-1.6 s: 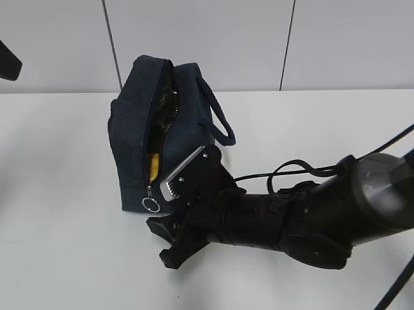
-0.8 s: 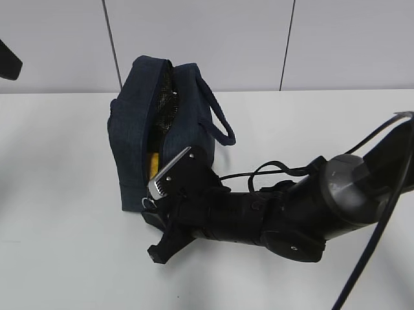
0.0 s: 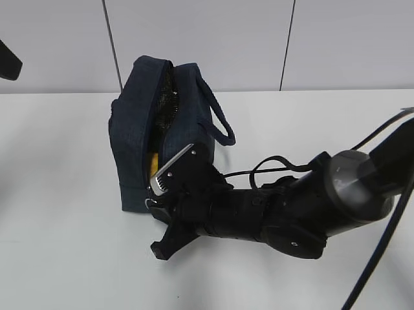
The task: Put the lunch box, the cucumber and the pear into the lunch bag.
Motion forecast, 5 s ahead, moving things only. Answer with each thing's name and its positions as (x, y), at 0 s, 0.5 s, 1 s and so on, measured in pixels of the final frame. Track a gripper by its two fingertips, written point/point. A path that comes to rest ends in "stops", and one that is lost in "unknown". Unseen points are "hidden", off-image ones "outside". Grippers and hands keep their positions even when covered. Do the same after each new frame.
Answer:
dark blue lunch bag: (163, 136) (164, 136) (165, 136) (165, 136) (165, 136) (160, 140) (158, 139) stops
robot's left gripper: outside/(16, 70) outside/(16, 70) outside/(18, 69) outside/(21, 67) (2, 74)/(25, 64) (9, 75)/(31, 65) (38, 84)/(58, 75) (61, 90)/(78, 82) (90, 104)/(103, 99) (107, 112)/(116, 108) (115, 109)/(116, 109)
robot's right gripper: (151, 220)/(151, 220) (150, 213)/(150, 213) (148, 194)/(148, 194) (153, 156)/(153, 156) (155, 96)/(155, 96) (147, 101)/(147, 101) (140, 85)/(140, 85) (142, 70)/(142, 70) (136, 71)/(136, 71) stops

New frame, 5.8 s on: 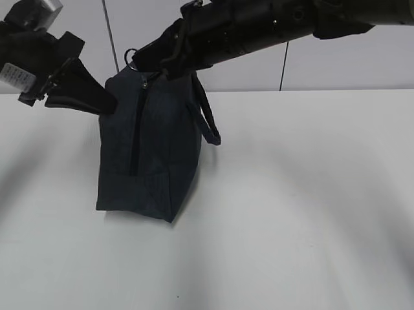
dark blue lunch bag: (151, 142) (149, 146) (148, 148) (148, 150) stops
robot's left gripper: (115, 108)/(116, 108) (113, 124)/(113, 123) (110, 125)/(111, 125) (109, 136)/(109, 135) (109, 135)/(109, 135) (109, 135)/(109, 135) (109, 135)/(109, 135) (109, 135)/(109, 134) (98, 134)/(115, 125) (81, 38)/(105, 26) (117, 66)/(135, 55)
robot's right gripper: (137, 65)/(137, 65) (136, 67)/(136, 67) (147, 63)/(147, 63) (157, 59)/(157, 59) (157, 56)/(157, 56) (157, 54)/(157, 54) (165, 65)/(165, 65) (165, 67)/(165, 67) stops

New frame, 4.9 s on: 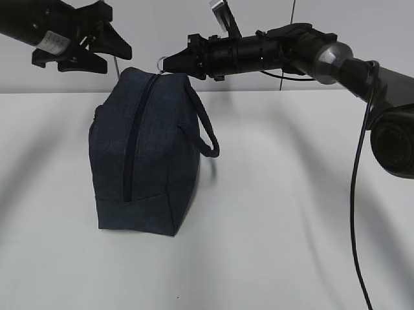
robot's left gripper: (113, 66)/(131, 54) (132, 76)/(142, 69) (141, 72)/(142, 71) (142, 63)/(143, 62) (142, 63)/(143, 62) (118, 72)/(136, 60) (57, 67)/(79, 60) (5, 60)/(29, 54) outside/(17, 53) outside outside
robot's right gripper: (163, 69)/(163, 69) (163, 69)/(163, 69) (163, 68)/(163, 68) (169, 73)/(169, 73) (169, 71)/(172, 73) (157, 39)/(172, 51) (150, 5)/(163, 19) (145, 13)/(158, 27) (148, 4)/(162, 22) outside/(177, 10) (201, 36)/(221, 57)

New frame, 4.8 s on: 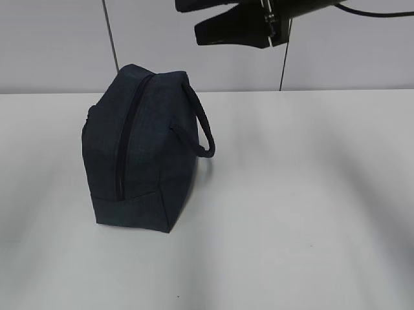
robot's right gripper: (176, 10)/(193, 37) (253, 65)/(277, 76) (321, 87)/(350, 94) (327, 118)/(355, 121) (355, 112)/(386, 100) (327, 156)/(355, 141) (320, 158)/(351, 145) (347, 186)/(377, 164) outside outside outside

